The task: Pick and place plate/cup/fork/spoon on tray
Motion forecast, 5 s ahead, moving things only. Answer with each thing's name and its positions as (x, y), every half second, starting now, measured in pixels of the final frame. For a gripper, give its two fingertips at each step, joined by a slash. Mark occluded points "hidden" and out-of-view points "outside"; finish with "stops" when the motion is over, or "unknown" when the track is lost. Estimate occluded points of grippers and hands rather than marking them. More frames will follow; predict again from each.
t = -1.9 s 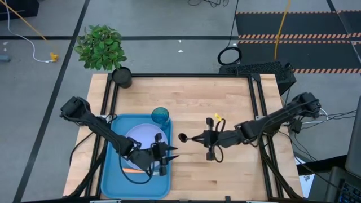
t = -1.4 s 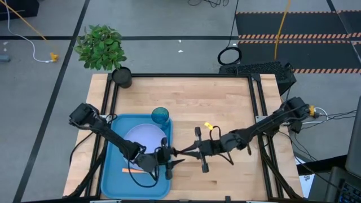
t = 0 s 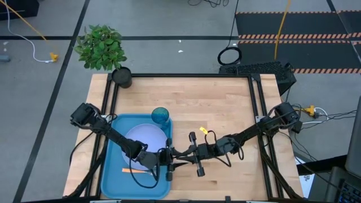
spoon with teal handle: (182, 157) (182, 157) (181, 157) (181, 154) (182, 150) (185, 157) (189, 168) (192, 172) (191, 172) (190, 170) (189, 167)
robot's left gripper: (188, 156)/(188, 163) (189, 155)/(190, 162) (188, 162)/(188, 162) (187, 156)/(187, 156) (188, 151)/(188, 151) (188, 154)/(188, 156) (190, 161)/(188, 167) (192, 165)/(190, 171) (191, 168)/(188, 174) (192, 166)/(189, 172) (192, 169)/(188, 175)
robot's right gripper: (176, 158)/(176, 157) (176, 158)/(176, 157) (178, 159)/(178, 158) (181, 157)/(180, 150) (179, 149)/(179, 144) (182, 158)/(182, 158) (191, 174)/(191, 174) (190, 172)/(190, 172) (191, 174)/(191, 174) (190, 170)/(190, 170) (187, 168)/(187, 168)

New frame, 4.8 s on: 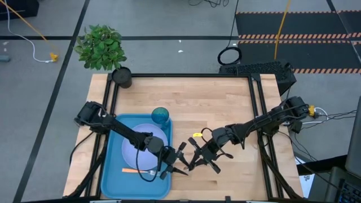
spoon with teal handle: (189, 167) (189, 167) (190, 167) (191, 166) (192, 151) (192, 148) (196, 156) (196, 161) (194, 163) stops
robot's left gripper: (192, 170)/(188, 176) (191, 170)/(190, 173) (190, 171)/(190, 172) (191, 170)/(191, 170) (194, 152)/(194, 152) (195, 151)/(195, 152) (195, 158)/(194, 162) (194, 161)/(192, 165) (194, 163)/(191, 169) (194, 165)/(190, 171) (195, 168)/(192, 174)
robot's right gripper: (188, 168)/(188, 168) (188, 169)/(188, 169) (189, 169)/(188, 167) (200, 165)/(196, 159) (192, 153)/(191, 146) (191, 150)/(190, 148) (194, 159)/(194, 158) (196, 167)/(196, 167) (191, 167)/(191, 167) stops

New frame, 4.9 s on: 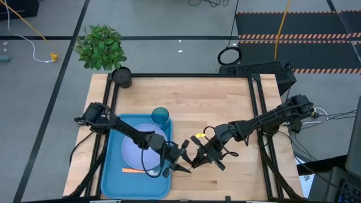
spoon with teal handle: (194, 164) (196, 166) (196, 166) (196, 167) (192, 169) (173, 169) (146, 181) (139, 185) (141, 184) (140, 181) (142, 179)
robot's left gripper: (194, 167)/(191, 173) (198, 172)/(195, 176) (197, 172)/(197, 173) (197, 172)/(196, 173) (195, 174)/(195, 174) (177, 170)/(177, 170) (149, 183)/(149, 183) (143, 186)/(143, 186) (143, 182)/(143, 182) stops
robot's right gripper: (192, 167)/(192, 167) (196, 171)/(196, 171) (196, 171)/(196, 171) (196, 171)/(196, 171) (202, 170)/(197, 164) (212, 153)/(209, 146) stops

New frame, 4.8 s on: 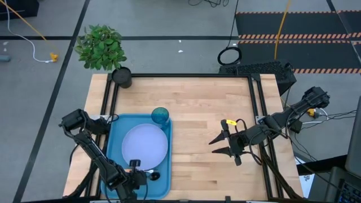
robot's left gripper: (143, 179)/(143, 182) (144, 177)/(144, 180) (144, 176)/(144, 179) (145, 180)/(145, 183) (145, 181)/(145, 182) (146, 182)/(146, 183) (146, 181)/(146, 182) (146, 181)/(146, 182) (147, 180)/(146, 184) (164, 161)/(164, 165) (161, 121)/(162, 125)
robot's right gripper: (212, 151)/(209, 144) (212, 151)/(209, 144) (212, 151)/(209, 144) (212, 151)/(209, 144) (212, 151)/(209, 144) (212, 151)/(209, 144) (212, 151)/(209, 144) (212, 152)/(210, 144) (212, 152)/(210, 144) (211, 146)/(210, 139) (221, 137)/(221, 136)

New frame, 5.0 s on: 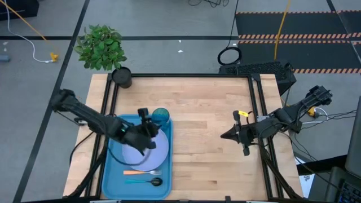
robot's left gripper: (161, 121)/(162, 125) (153, 118)/(153, 122) (147, 118)/(147, 122) (146, 120)/(146, 124) (146, 121)/(146, 125) (146, 121)/(146, 125) (146, 121)/(146, 125) (146, 120)/(146, 124) (146, 121)/(146, 125) (145, 128)/(144, 131) (145, 128)/(145, 128)
robot's right gripper: (221, 137)/(221, 136) (226, 120)/(226, 120) (226, 117)/(226, 117) (224, 116)/(224, 116) (223, 117)/(223, 117) (223, 117)/(223, 117) (225, 118)/(225, 118) stops

